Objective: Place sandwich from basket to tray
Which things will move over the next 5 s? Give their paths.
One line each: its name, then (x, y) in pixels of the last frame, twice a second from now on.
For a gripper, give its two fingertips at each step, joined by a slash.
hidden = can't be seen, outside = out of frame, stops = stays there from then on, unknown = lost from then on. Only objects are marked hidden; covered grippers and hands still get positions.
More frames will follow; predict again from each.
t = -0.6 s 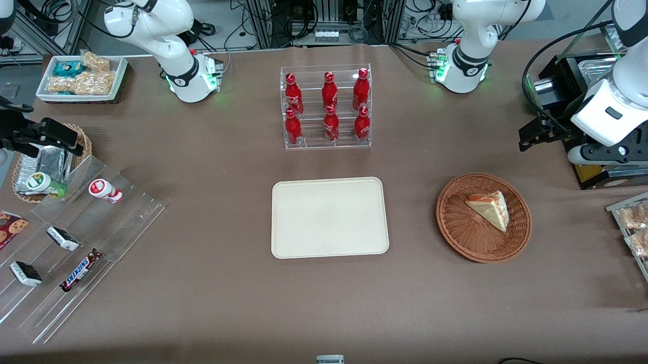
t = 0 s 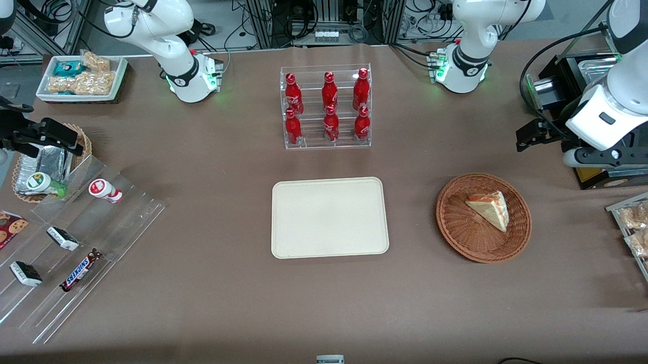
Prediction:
wrapped triangular sandwich: (490, 209) (490, 209) (490, 209) (490, 209) (490, 209) (490, 209) (487, 210) (435, 214) (371, 213) (339, 208) (334, 207)
gripper: (519, 148)/(561, 148) (507, 157)/(545, 157) (489, 196)/(521, 195) (490, 203)/(517, 194) (497, 213)/(511, 190) (494, 212)/(501, 189) (492, 204)/(495, 197) (438, 209)/(440, 206) (365, 203)/(368, 201) (339, 196)/(343, 195) (334, 195)/(340, 194)

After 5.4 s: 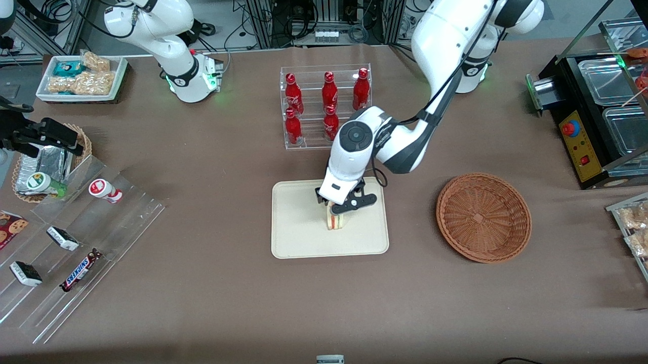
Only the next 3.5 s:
gripper: (327, 203)/(347, 197) (363, 206)/(392, 194) (421, 205)/(452, 193) (484, 195)/(517, 188) (535, 175)/(570, 170) (529, 156)/(566, 153) (518, 142)/(559, 143) (530, 140)/(574, 146)

